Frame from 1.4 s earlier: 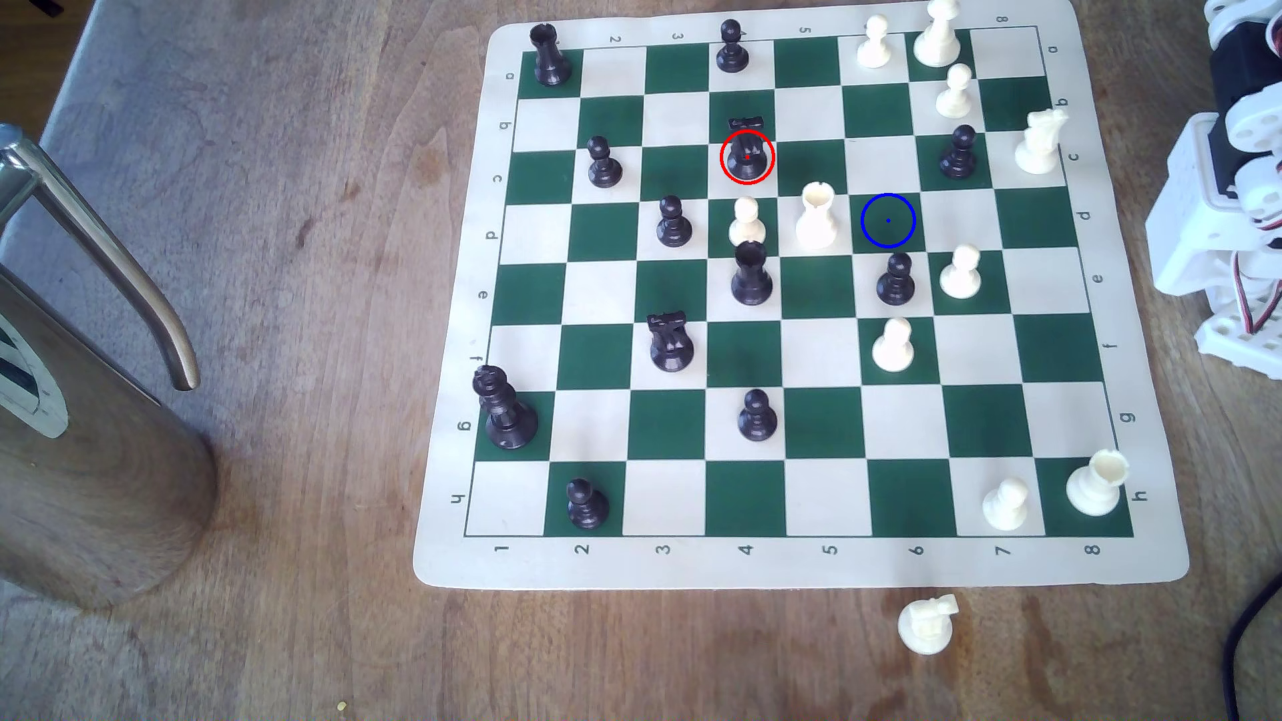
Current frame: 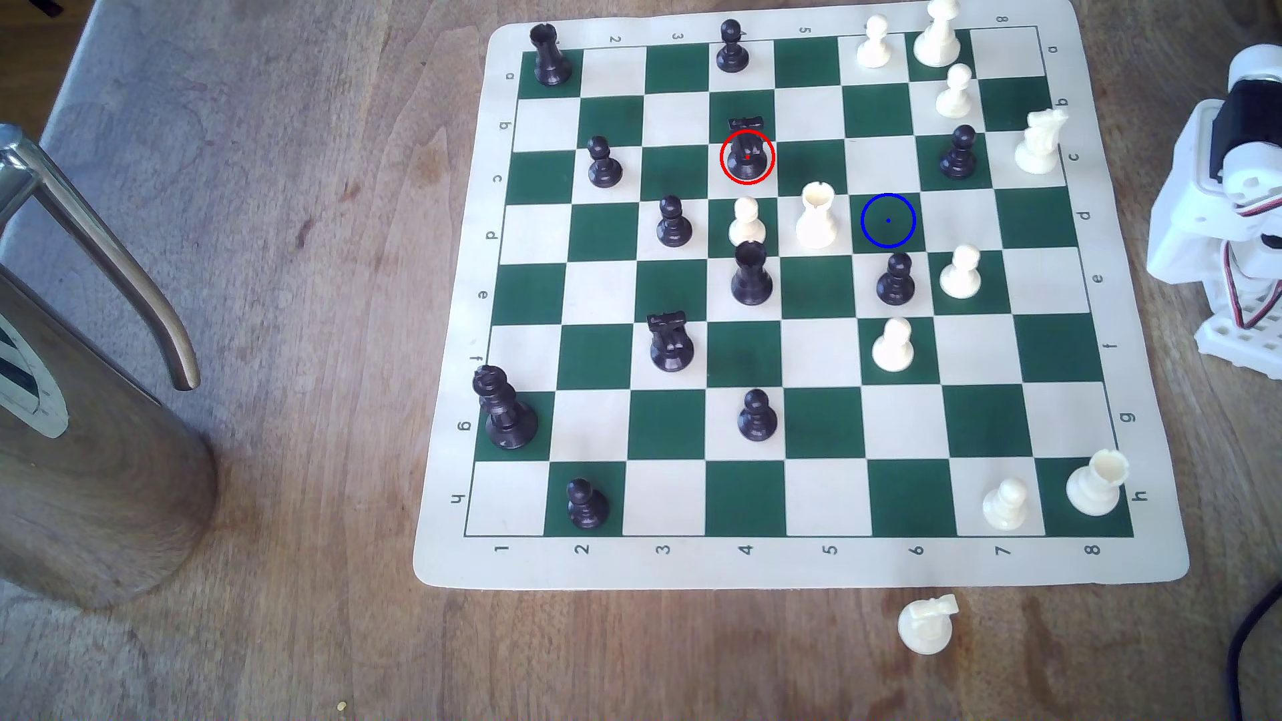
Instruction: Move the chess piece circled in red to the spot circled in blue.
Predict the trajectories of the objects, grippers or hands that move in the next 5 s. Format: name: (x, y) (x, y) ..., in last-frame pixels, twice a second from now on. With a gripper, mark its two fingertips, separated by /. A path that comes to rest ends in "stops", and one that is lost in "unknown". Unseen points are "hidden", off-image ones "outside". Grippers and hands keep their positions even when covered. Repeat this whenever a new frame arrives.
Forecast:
black chess knight: (747, 148) (747, 148) (747, 148) (747, 148) (747, 148) (747, 148) (747, 148) (749, 145) (777, 104) (838, 99) (879, 138)
gripper: outside (882, 1)/(877, 15) (823, 21)/(819, 45) (745, 56)/(738, 91) (747, 89)/(741, 122) (736, 109)/(729, 139) (737, 141)/(732, 169) (744, 139)/(743, 143) (760, 91)/(759, 96) (821, 54)/(820, 59) (901, 173)/(900, 179)

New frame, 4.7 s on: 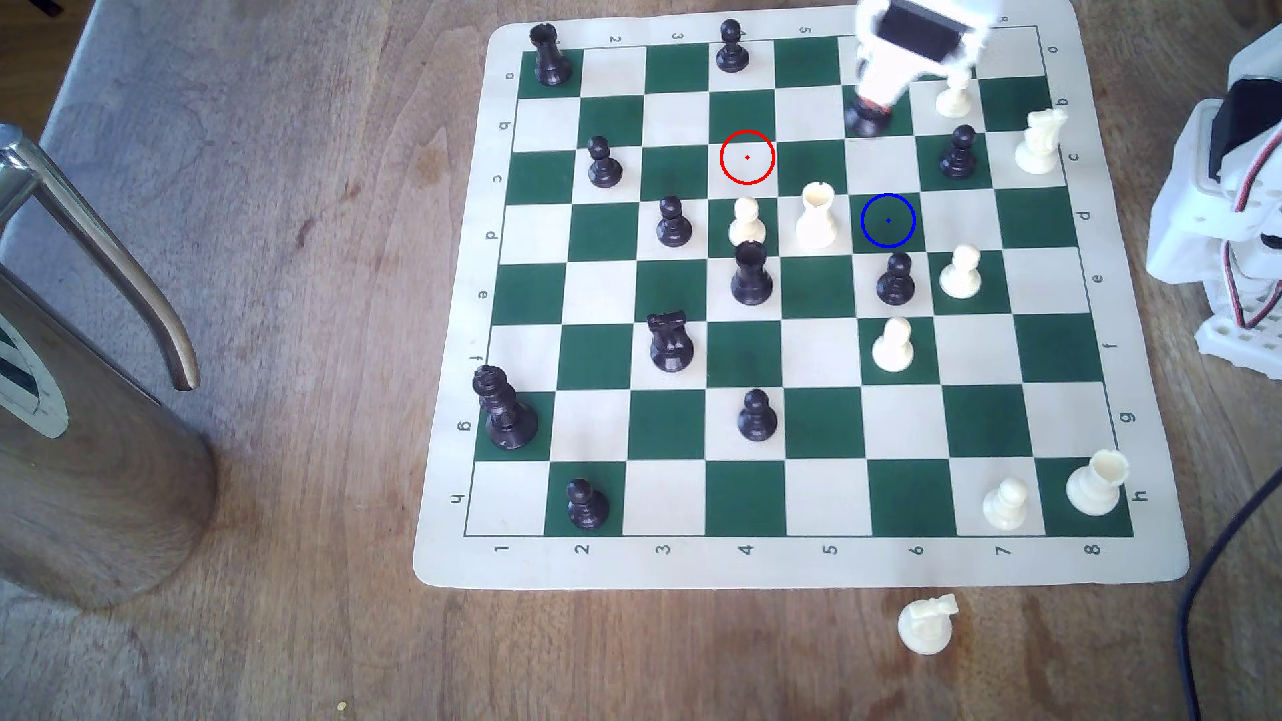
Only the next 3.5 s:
black chess knight: (869, 108) (885, 158) (901, 208) (899, 204) (897, 195) (885, 202) stops
gripper: (870, 91)/(869, 96) (894, 189)/(893, 194) (894, 197)/(893, 202) (885, 191)/(884, 196) (875, 179)/(874, 184) (866, 187)/(865, 192) (869, 190)/(863, 213) (920, 191)/(916, 214)

